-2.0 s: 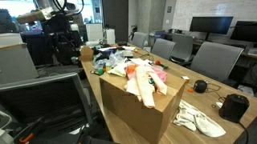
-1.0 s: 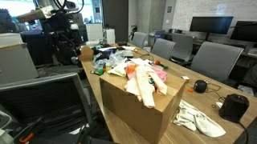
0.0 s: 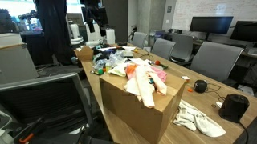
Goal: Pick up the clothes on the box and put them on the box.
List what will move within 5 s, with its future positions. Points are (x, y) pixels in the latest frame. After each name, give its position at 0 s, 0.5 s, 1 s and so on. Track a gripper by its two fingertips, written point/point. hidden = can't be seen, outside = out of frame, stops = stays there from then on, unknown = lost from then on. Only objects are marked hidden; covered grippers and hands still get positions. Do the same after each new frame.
peach shirt: (145, 84) (145, 84) (145, 84) (145, 84) (145, 84) (145, 84) (145, 84) (145, 84) (145, 84) (144, 84) (141, 80)
gripper: (104, 36)/(93, 33) (114, 36)/(106, 31) (131, 41)/(124, 39) (133, 53)/(127, 50) (133, 65)/(128, 61) (136, 72)/(130, 67) (139, 67)/(133, 62) (146, 71)/(140, 66) (144, 74)/(137, 69) (141, 78)/(138, 76) (135, 73)/(135, 73)

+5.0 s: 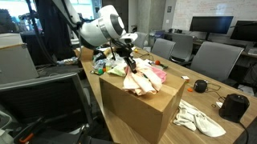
peach shirt: (141, 80) (120, 70) (93, 61) (74, 53) (63, 47) (53, 47) (52, 49) (52, 61) (51, 70) (54, 76) (52, 79)
gripper: (135, 73)/(135, 73) (117, 55)/(116, 55) (89, 46)/(88, 46) (68, 34)/(67, 35) (58, 30)/(57, 31) (48, 29)/(47, 30) (49, 32)/(48, 33) (52, 46)/(50, 47) (55, 57)/(53, 58) (60, 64)/(58, 65) (56, 66)/(55, 66)

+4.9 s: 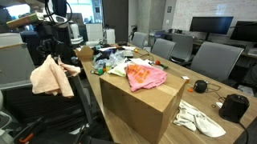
peach shirt: (52, 78) (53, 84) (64, 88) (69, 93) (67, 95) stops
gripper: (57, 65)/(55, 66) (58, 73)/(56, 73) (62, 75)/(55, 76) (69, 71)/(55, 73) (80, 64)/(66, 66) (99, 42)/(89, 45) (113, 35)/(105, 38) (124, 42)/(117, 44) (131, 51)/(125, 51) (139, 58)/(132, 57) (139, 64)/(132, 62)

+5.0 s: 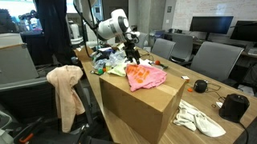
pink shirt with orange print: (145, 77) (145, 77) (145, 77) (145, 78) (144, 79) (143, 79) (143, 79) (140, 78) (133, 74) (114, 65) (99, 58)
light green garment: (121, 70) (121, 70) (121, 70) (121, 71) (120, 71) (119, 72) (118, 72) (117, 72) (114, 69) (97, 62) (83, 59)
gripper: (139, 64)/(132, 62) (138, 67)/(131, 65) (139, 70)/(133, 67) (138, 71)/(133, 69) (136, 73)/(131, 71) (135, 74)/(130, 72) (133, 74)/(130, 73) (131, 74)/(131, 73) (123, 67)/(122, 67) (105, 53)/(104, 53) (92, 46)/(91, 46)

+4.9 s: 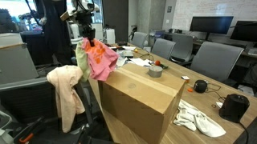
pink shirt with orange print: (100, 59) (89, 52) (81, 48) (75, 47) (65, 45) (55, 42) (50, 42) (54, 46) (59, 53) (63, 59) (67, 63)
light green garment: (84, 60) (74, 53) (65, 49) (63, 50) (56, 50) (47, 49) (40, 49) (40, 52) (42, 55) (45, 59) (48, 63)
gripper: (93, 46)/(92, 46) (81, 39)/(80, 40) (71, 34)/(70, 35) (67, 35)/(66, 36) (58, 35)/(57, 36) (47, 31)/(45, 32) (42, 30)/(40, 31) (46, 36)/(44, 37) (53, 43)/(51, 43) (59, 51)/(57, 51) (63, 57)/(61, 57)

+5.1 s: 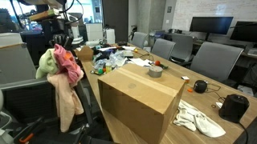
pink shirt with orange print: (67, 64) (69, 70) (71, 73) (72, 74) (72, 73) (71, 72) (72, 72) (73, 74) (74, 76) (75, 77) (76, 78)
light green garment: (48, 64) (50, 68) (51, 70) (52, 71) (52, 71) (51, 70) (52, 70) (53, 71) (54, 71) (56, 71) (57, 71)
gripper: (64, 58)/(62, 58) (66, 65)/(65, 65) (69, 70)/(68, 70) (69, 71)/(68, 71) (70, 68)/(68, 69) (68, 68)/(66, 69) (68, 69)/(67, 69) (70, 69)/(68, 69) (73, 66)/(66, 69) (74, 63)/(66, 67) (75, 55)/(67, 58)

